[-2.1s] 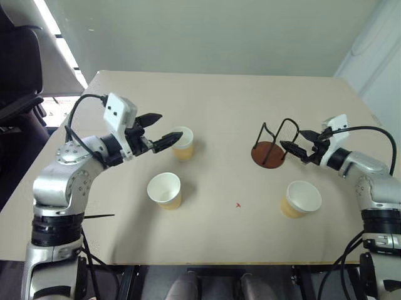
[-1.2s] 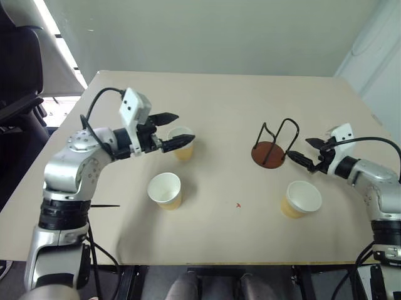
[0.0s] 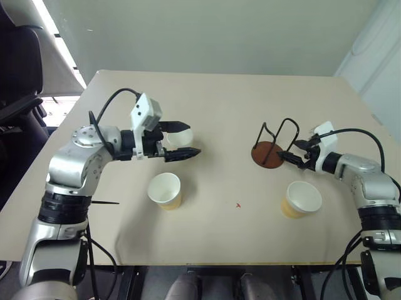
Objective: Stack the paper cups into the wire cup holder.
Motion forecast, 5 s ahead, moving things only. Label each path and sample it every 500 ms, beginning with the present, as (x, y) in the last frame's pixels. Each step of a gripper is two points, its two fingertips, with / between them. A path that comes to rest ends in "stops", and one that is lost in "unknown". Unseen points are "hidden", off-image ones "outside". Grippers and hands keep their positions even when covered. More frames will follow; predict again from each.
wire cup holder with wooden base: (272, 146) (267, 149) (250, 157) (232, 180) (228, 193) (229, 198) stops
yellow and white paper cup: (301, 199) (301, 199) (301, 199) (301, 199) (301, 199) (301, 199) (301, 199) (301, 199) (301, 199) (300, 198) (298, 182)
left gripper: (190, 127)/(201, 151) (191, 137)/(199, 163) (198, 153)/(200, 183) (199, 163)/(198, 195) (198, 175)/(194, 209) (196, 175)/(192, 209) (196, 174)/(192, 209) (199, 175)/(195, 209) (202, 174)/(198, 208) (202, 172)/(199, 206) (198, 168)/(196, 201)
right gripper: (293, 142)/(276, 152) (282, 149)/(279, 152) (265, 155)/(264, 159) (248, 173)/(247, 178) (243, 184)/(242, 191) (243, 182)/(242, 199) (249, 173)/(244, 202) (269, 172)/(263, 204) (292, 185)/(288, 218) (298, 195)/(294, 218) (300, 186)/(293, 194)

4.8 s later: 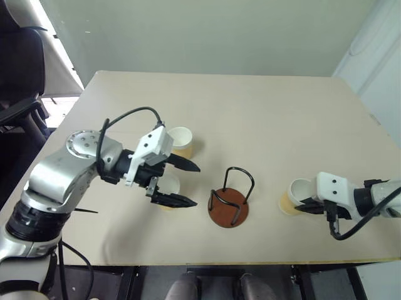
yellow and white paper cup: (299, 197) (296, 160) (278, 166) (259, 171) (246, 178) (233, 195) stops
left gripper: (200, 171)/(197, 204) (195, 163)/(194, 196) (198, 162)/(196, 194) (201, 160)/(198, 192) (204, 159)/(200, 191) (203, 159)/(200, 191) (179, 166)/(175, 199) (170, 171)/(163, 205) (167, 175)/(160, 210) (167, 182)/(159, 216) (172, 191)/(164, 219)
right gripper: (300, 201)/(294, 208) (300, 165)/(291, 174) (282, 171)/(274, 181) (264, 178)/(257, 188) (251, 184)/(246, 196) (235, 161)/(240, 203) (256, 143)/(254, 182) (259, 147)/(258, 187) (261, 151)/(262, 192) stops

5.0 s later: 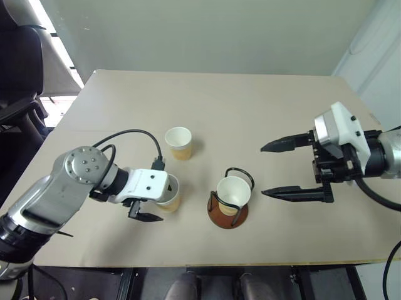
yellow and white paper cup: (165, 191) (174, 185) (177, 158) (196, 136) (233, 142) (244, 163) (249, 176) (246, 177) (243, 179) (241, 183) (240, 186)
left gripper: (172, 191)/(164, 219) (177, 190)/(177, 200) (179, 163)/(182, 169) (196, 138)/(199, 147) (230, 144)/(233, 155) (242, 165)/(243, 175) (248, 179)/(247, 188) (244, 182)/(244, 190) (241, 184)/(240, 192) (229, 174)/(224, 186) (206, 158)/(201, 173)
right gripper: (260, 151)/(261, 192) (262, 153)/(263, 194) (268, 161)/(271, 201) (270, 172)/(274, 212) (277, 169)/(279, 209) (286, 154)/(286, 196) (300, 151)/(297, 194) (301, 151)/(298, 194) (303, 151)/(299, 194) (300, 150)/(297, 192) (296, 148)/(293, 189)

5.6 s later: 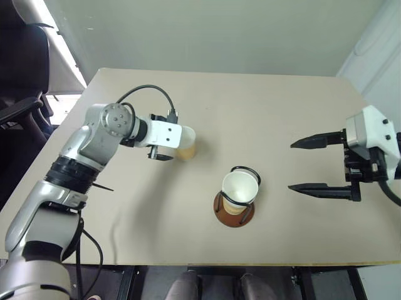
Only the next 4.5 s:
yellow and white paper cup: (183, 143) (183, 143) (178, 139) (187, 139) (213, 126) (237, 137) (241, 157) (239, 166) (240, 175) (241, 183)
left gripper: (180, 139)/(174, 158) (187, 139)/(182, 159) (179, 146)/(178, 151) (187, 146)/(187, 152) (207, 131)/(211, 143) (226, 137)/(231, 154) (232, 157)/(234, 172) (234, 161)/(230, 179) (240, 162)/(225, 185) (246, 164)/(221, 191)
right gripper: (290, 146)/(288, 186) (289, 148)/(287, 188) (281, 143)/(279, 187) (283, 146)/(279, 187) (295, 156)/(295, 198) (298, 158)/(300, 201) (298, 154)/(298, 196) (296, 153)/(296, 196) stops

